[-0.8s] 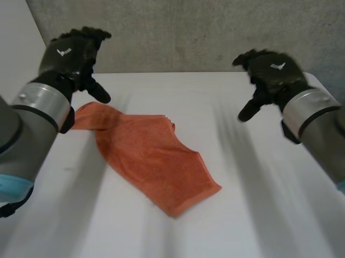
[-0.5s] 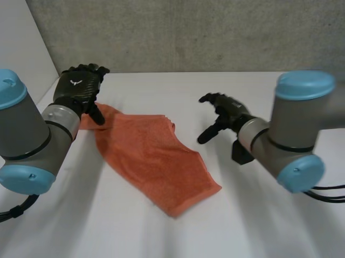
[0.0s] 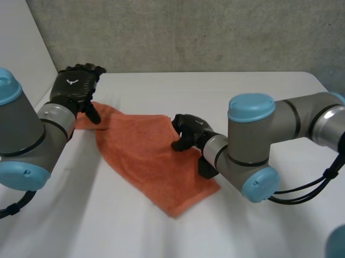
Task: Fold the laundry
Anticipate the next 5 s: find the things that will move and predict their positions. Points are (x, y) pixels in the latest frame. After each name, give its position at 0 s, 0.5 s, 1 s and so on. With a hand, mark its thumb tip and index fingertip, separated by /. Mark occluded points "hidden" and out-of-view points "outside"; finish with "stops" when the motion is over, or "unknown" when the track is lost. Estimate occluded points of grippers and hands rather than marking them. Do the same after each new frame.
orange towel: (150, 157) (168, 164) (144, 58) (143, 166) (144, 167) (144, 169) (147, 165) (151, 157) (155, 153) (163, 161) (164, 163)
left robot hand: (98, 121)/(105, 71) (161, 152)/(171, 127) (140, 58)/(143, 30) (133, 207)/(147, 152) (126, 196)/(143, 152) (120, 185)/(140, 153) (116, 185)/(134, 159) (114, 192)/(128, 167) (115, 195)/(126, 170) (121, 182)/(143, 152) (121, 185)/(144, 159)
right robot hand: (174, 146)/(176, 131) (191, 142)/(184, 128) (225, 38)/(222, 30) (241, 133)/(232, 95) (223, 168)/(212, 131) (205, 202)/(191, 167) (211, 196)/(198, 166) (233, 162)/(223, 141) (249, 137)/(243, 124) (248, 147)/(241, 135) (246, 145)/(239, 134)

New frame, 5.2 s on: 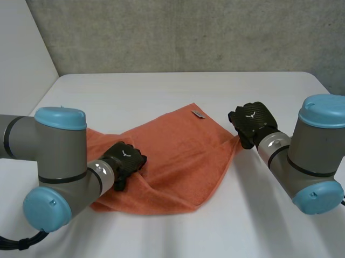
orange towel: (163, 163) (184, 140) (205, 117) (212, 123) (218, 129) (217, 119) (185, 44) (166, 53) (156, 119) (164, 128) (172, 125)
left robot hand: (121, 188)/(142, 165) (124, 148)/(139, 117) (127, 109)/(136, 68) (121, 110)/(129, 79) (116, 111)/(122, 90) (112, 112)/(116, 99) outside outside (97, 170)/(105, 146) (94, 184)/(102, 154) (89, 194)/(97, 162)
right robot hand: (245, 144)/(238, 133) (252, 98)/(247, 85) (259, 52)/(256, 38) (268, 57)/(264, 44) (278, 63)/(272, 51) (286, 68)/(278, 56) outside outside (261, 130)/(257, 118) (265, 99)/(262, 88) (269, 75)/(267, 66)

